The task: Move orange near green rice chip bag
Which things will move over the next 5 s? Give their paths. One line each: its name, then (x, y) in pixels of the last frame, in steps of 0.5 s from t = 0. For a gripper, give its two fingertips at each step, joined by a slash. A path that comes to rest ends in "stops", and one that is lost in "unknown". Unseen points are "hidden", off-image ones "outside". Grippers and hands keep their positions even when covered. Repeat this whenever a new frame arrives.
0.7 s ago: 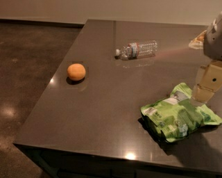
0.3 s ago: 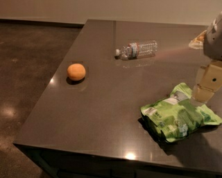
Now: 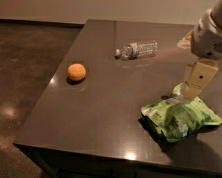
orange: (76, 72) (76, 72) (76, 72) (76, 72) (76, 72) (76, 72) (76, 72) (76, 72) (80, 69) (89, 63) (111, 62)
robot gripper: (184, 102)/(178, 46) (149, 95)/(146, 47) (119, 90)/(124, 47) (98, 86)/(109, 48) (87, 86)/(98, 53) (75, 86)/(88, 58) (71, 86)/(83, 61) (73, 84)/(80, 66) (78, 78)/(82, 67) (87, 72)/(91, 61) (108, 70)/(112, 59)

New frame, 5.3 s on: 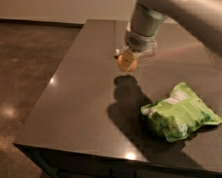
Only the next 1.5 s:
orange: (127, 63) (146, 75) (159, 86) (161, 90)
robot gripper: (123, 71)/(128, 59) (141, 84)/(145, 72) (154, 95)/(157, 82) (156, 100)/(160, 86)

